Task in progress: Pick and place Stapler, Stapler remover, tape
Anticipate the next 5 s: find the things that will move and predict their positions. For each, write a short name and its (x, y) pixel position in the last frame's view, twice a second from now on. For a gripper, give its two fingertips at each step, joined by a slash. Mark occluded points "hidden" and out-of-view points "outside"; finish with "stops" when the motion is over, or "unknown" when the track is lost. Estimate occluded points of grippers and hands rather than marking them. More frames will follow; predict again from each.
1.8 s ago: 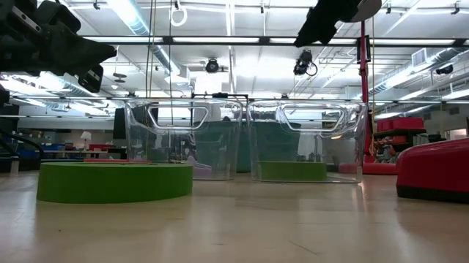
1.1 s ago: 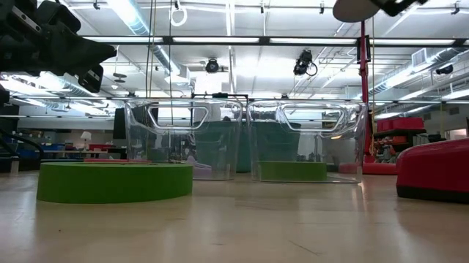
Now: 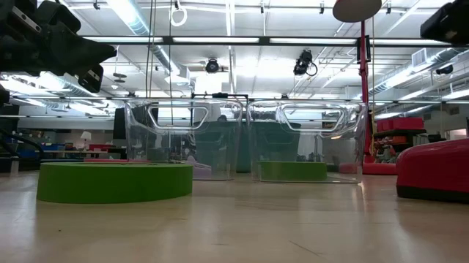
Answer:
red stapler: (460, 171) (460, 171) (460, 171) (460, 171) (461, 171) (462, 169) (462, 160) (462, 174) stops

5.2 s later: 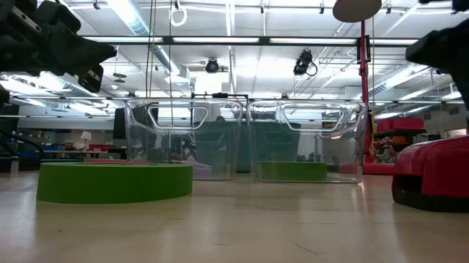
red stapler: (462, 174) (462, 174) (462, 174) (462, 174) (463, 166) (452, 114) (413, 11) (383, 4) (332, 24) (281, 41) (269, 52)
robot's right gripper: outside outside outside outside outside outside outside/(433, 11) outside/(384, 7) (346, 29)/(339, 43) (290, 36)/(289, 45) (280, 42)/(281, 47)

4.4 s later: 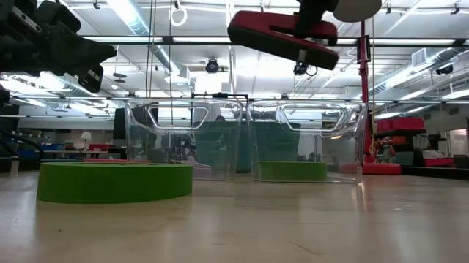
red stapler: (284, 39) (272, 49) (260, 60) (251, 75) (252, 106) (245, 122) hidden hidden hidden hidden hidden
robot's right gripper: (295, 36)/(294, 46) (280, 37)/(280, 43) (273, 55)/(274, 58) (253, 81)/(255, 80) (258, 109)/(259, 108) (251, 126)/(252, 124) (251, 142)/(251, 140) (251, 142)/(253, 137) (251, 130)/(253, 125) (240, 85)/(242, 84) (230, 71)/(232, 73)

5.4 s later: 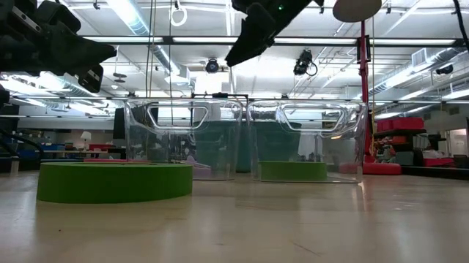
robot's right gripper: (226, 61)/(227, 65) (243, 48)/(241, 54) (275, 44)/(270, 50) (308, 7)/(292, 21) outside/(336, 10) outside/(443, 14) outside outside outside outside outside/(466, 164)

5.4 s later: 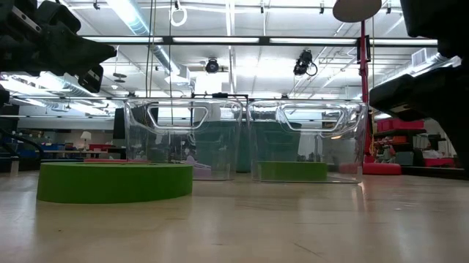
robot's right gripper: outside outside outside outside outside outside outside outside (299, 4)/(298, 5) (207, 41)/(207, 41) (212, 62)/(212, 62)

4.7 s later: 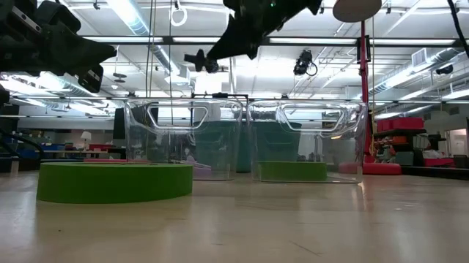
small dark staple remover: (199, 60) (202, 64) (209, 122) (218, 160) stops
robot's right gripper: (209, 55)/(209, 55) (208, 56)/(208, 56) (211, 61)/(214, 64) (210, 60)/(215, 67) (219, 72)/(221, 76) (244, 58)/(245, 59) (290, 66)/(290, 66) (326, 81)/(326, 82) (348, 92)/(348, 92) (359, 102)/(359, 102) (366, 106)/(366, 106)

